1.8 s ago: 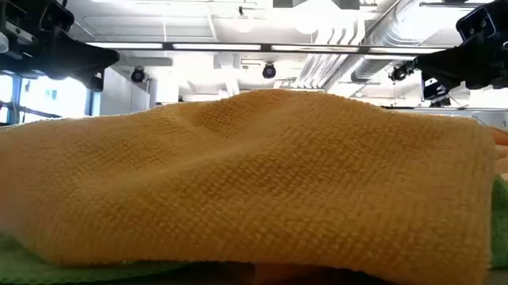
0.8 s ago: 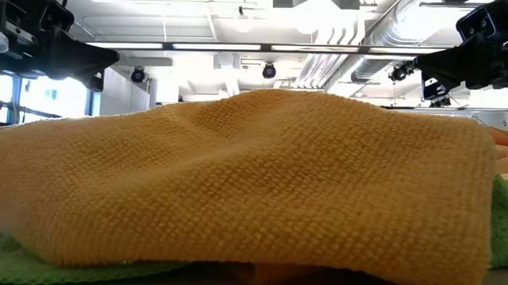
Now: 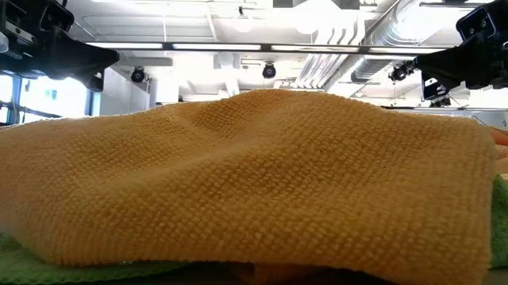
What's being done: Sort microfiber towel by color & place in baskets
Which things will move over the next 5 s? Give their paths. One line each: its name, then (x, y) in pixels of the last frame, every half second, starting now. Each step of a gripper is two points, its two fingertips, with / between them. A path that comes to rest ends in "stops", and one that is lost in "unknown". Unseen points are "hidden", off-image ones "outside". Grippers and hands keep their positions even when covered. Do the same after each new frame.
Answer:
robot's left gripper: (119, 58)/(119, 58) (119, 58)/(119, 58) (120, 58)/(120, 58) (120, 10)/(120, 10) (158, 43)/(158, 43) (165, 63)/(168, 61) (103, 88)/(123, 84) (91, 124)/(108, 127) (64, 179)/(84, 181) (81, 183)/(83, 183) (143, 91)/(143, 91)

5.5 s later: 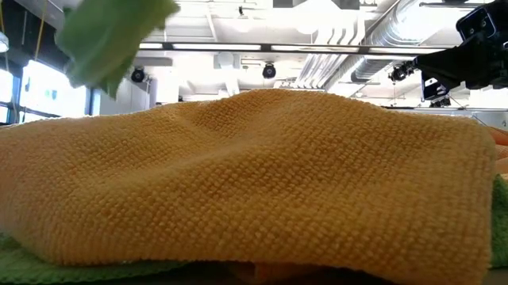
green microfiber towel: (111, 37) (95, 12) hidden hidden hidden hidden hidden hidden hidden hidden hidden
robot's left gripper: outside outside outside outside outside outside outside outside (150, 19)/(150, 19) (149, 77)/(149, 77) (125, 62)/(125, 62)
robot's right gripper: (415, 63)/(415, 63) (415, 63)/(415, 63) (415, 63)/(415, 63) (415, 63)/(415, 63) (415, 63)/(415, 63) (415, 63)/(415, 63) (415, 63)/(415, 63) (416, 63)/(415, 63) (415, 63)/(415, 63) (394, 53)/(394, 53) (354, 51)/(354, 51)

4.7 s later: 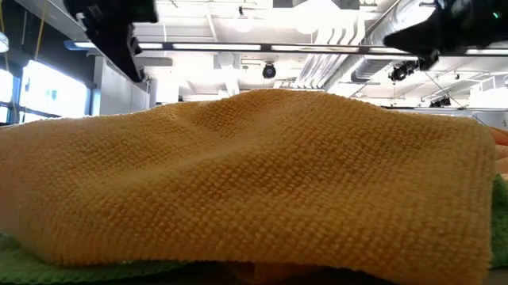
orange microfiber towel: (498, 152) (498, 152) (498, 152) (498, 152) (498, 152) (488, 140) (429, 82) (372, 40) (405, 51) (416, 58) (398, 77)
robot's left gripper: (136, 79)/(136, 79) (124, 56)/(124, 56) (124, 55)/(124, 55) (126, 54)/(126, 54) (126, 54)/(126, 54) (126, 54)/(126, 54) (128, 54)/(128, 54) (128, 54)/(128, 54) (130, 54)/(130, 54) (143, 42)/(143, 42) (143, 42)/(143, 42)
robot's right gripper: (379, 42)/(379, 42) (370, 62)/(370, 62) (462, 73)/(462, 73) (506, 75)/(496, 82) outside/(495, 136) outside/(506, 135) (413, 11)/(413, 11) outside outside (419, 4)/(419, 4) (398, 29)/(398, 29)

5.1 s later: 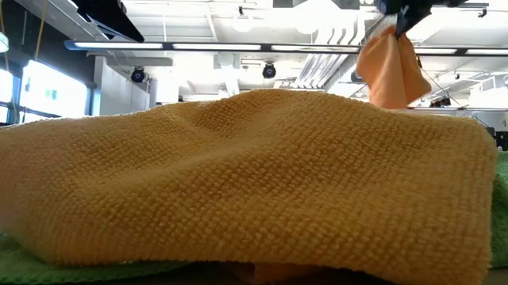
orange microfiber towel: (392, 82) (402, 117) hidden hidden hidden hidden hidden hidden hidden hidden hidden
robot's left gripper: (143, 42)/(143, 42) (143, 42)/(143, 42) (143, 42)/(143, 42) (143, 42)/(143, 42) (144, 43)/(144, 43) (150, 48)/(152, 45) (174, 66)/(179, 63) (221, 79)/(228, 76) (237, 104)/(245, 103) (235, 146)/(242, 146) (237, 168)/(242, 169)
robot's right gripper: (398, 41)/(398, 41) (402, 94)/(402, 94) (398, 131)/(398, 131) (391, 125)/(400, 125) (406, 110)/(411, 111) (410, 53)/(410, 53) (408, 58)/(408, 58) (404, 60)/(404, 60) (409, 63)/(409, 63) stops

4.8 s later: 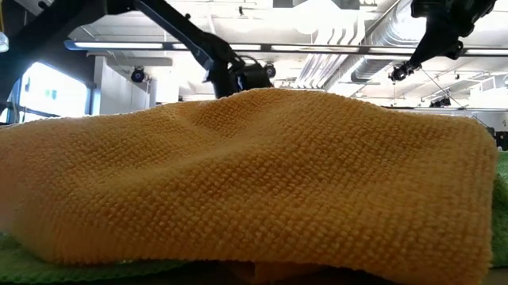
green microfiber towel: hidden hidden (239, 115) (229, 97) (202, 87) (166, 92) (129, 111) hidden hidden hidden hidden
robot's left gripper: (237, 163)/(243, 163) (241, 158)/(241, 158) (237, 85)/(237, 85) (225, 11)/(225, 11) outside (156, 5)/(156, 5) (135, 60)/(135, 60) (125, 104)/(137, 103) (107, 145)/(133, 144) (100, 184)/(126, 187) (130, 160)/(131, 160)
robot's right gripper: (411, 65)/(411, 65) (406, 67)/(406, 67) (406, 67)/(406, 67) (400, 62)/(400, 62) (381, 71)/(381, 71) (368, 73)/(368, 73) (359, 69)/(359, 69) stops

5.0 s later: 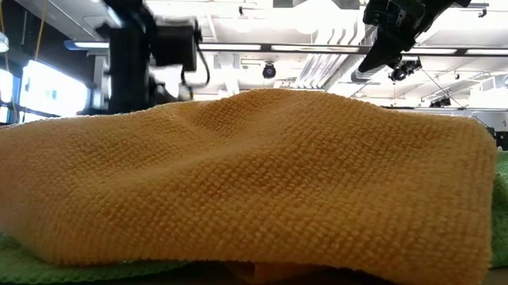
green microfiber towel: hidden (121, 49) (55, 27) hidden hidden hidden hidden hidden hidden hidden hidden
robot's left gripper: (130, 160)/(131, 160) (126, 35)/(126, 35) outside outside outside outside outside outside outside outside (89, 19)/(89, 19)
robot's right gripper: (360, 70)/(360, 70) (360, 70)/(360, 70) (360, 70)/(360, 70) (360, 72)/(360, 72) (360, 73)/(360, 73) (360, 74)/(360, 74) (360, 76)/(360, 76) (360, 77)/(360, 77) (360, 77)/(360, 77) (369, 83)/(369, 83) (356, 67)/(356, 68)

